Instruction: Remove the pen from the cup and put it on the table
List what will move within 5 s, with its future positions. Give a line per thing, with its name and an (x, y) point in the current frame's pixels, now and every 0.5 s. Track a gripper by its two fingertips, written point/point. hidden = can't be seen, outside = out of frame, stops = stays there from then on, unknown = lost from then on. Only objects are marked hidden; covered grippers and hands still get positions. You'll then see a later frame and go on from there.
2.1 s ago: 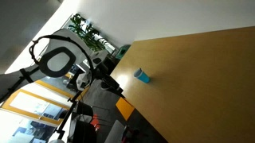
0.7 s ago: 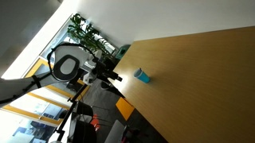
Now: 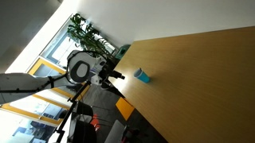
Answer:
gripper: (124, 78)/(118, 77) (131, 73)/(124, 73) (135, 70)/(128, 71) (136, 70)/(129, 70) (136, 71)/(130, 70) (135, 73)/(130, 72) (136, 74)/(133, 73) (137, 73)/(133, 73) (137, 72)/(134, 71) (138, 70)/(135, 70) (139, 70)/(136, 70)

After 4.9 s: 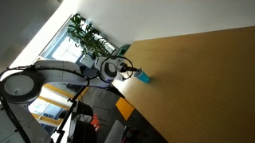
dark pen: (143, 75) (143, 75) (143, 75) (143, 75) (143, 75) (143, 74) (142, 73) (140, 72) (138, 69) (136, 66) (135, 63)
gripper: (138, 70)/(136, 70) (139, 71)/(137, 71) (141, 72)/(138, 72) (142, 72)/(139, 72) (142, 72)/(141, 71) (141, 71)/(140, 71) (139, 71)/(138, 71) (137, 70)/(136, 70) (134, 70)/(133, 70) (132, 65)/(132, 65) (132, 60)/(132, 60)

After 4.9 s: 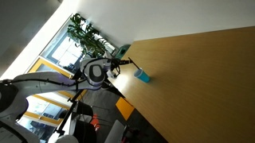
dark pen: (134, 64) (138, 62) (142, 61) (145, 60) (146, 62) (146, 63) (146, 65) (154, 65) (159, 67) (161, 69) (164, 71)
gripper: (132, 61)/(131, 61) (136, 56)/(135, 56) (140, 57)/(139, 57) (144, 57)/(144, 56) (145, 57)/(144, 57) (145, 60)/(144, 59) (145, 61)/(144, 61) (156, 61)/(155, 61) (158, 62)/(157, 62) (163, 64)/(162, 63) (166, 66)/(165, 65)

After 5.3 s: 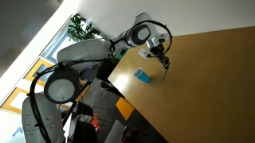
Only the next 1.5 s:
dark pen: (166, 72) (168, 76) (172, 79) (173, 80)
gripper: (168, 68)/(167, 68) (170, 73)/(170, 73) (173, 75)/(169, 72) (174, 73)/(167, 69)

